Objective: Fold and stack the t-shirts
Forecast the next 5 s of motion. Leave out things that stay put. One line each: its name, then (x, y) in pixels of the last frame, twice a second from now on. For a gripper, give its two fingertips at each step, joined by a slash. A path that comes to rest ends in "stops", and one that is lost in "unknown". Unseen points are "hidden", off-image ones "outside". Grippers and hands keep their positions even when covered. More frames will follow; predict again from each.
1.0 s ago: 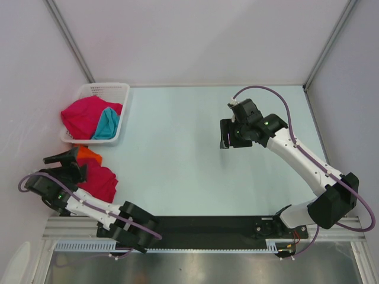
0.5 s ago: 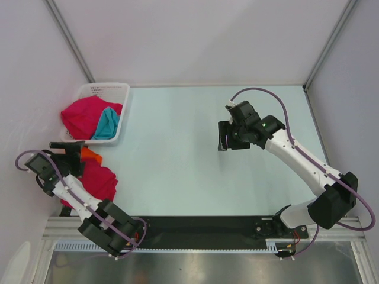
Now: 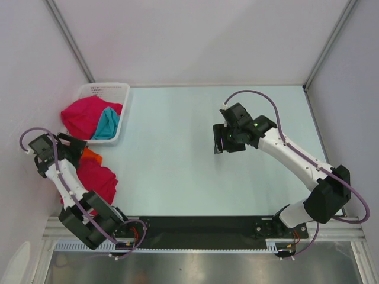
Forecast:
robot's left gripper: (79, 164)/(86, 144) (84, 169)/(95, 153) (86, 165)/(92, 157) (86, 169)/(92, 160) (90, 167)/(90, 167) (78, 155)/(78, 155) (70, 158)/(70, 158) (69, 156)/(69, 156) (64, 164)/(76, 146) (76, 127)/(92, 114) (106, 132)/(125, 128)
robot's right gripper: (215, 152)/(229, 151) (214, 153)/(227, 151) (214, 153)/(227, 151) (213, 154)/(226, 153) (212, 156)/(224, 155) (209, 153)/(222, 152) (206, 148)/(218, 147) (201, 144)/(213, 142) (199, 144)/(211, 143) (193, 151)/(205, 148) (198, 156)/(210, 154)

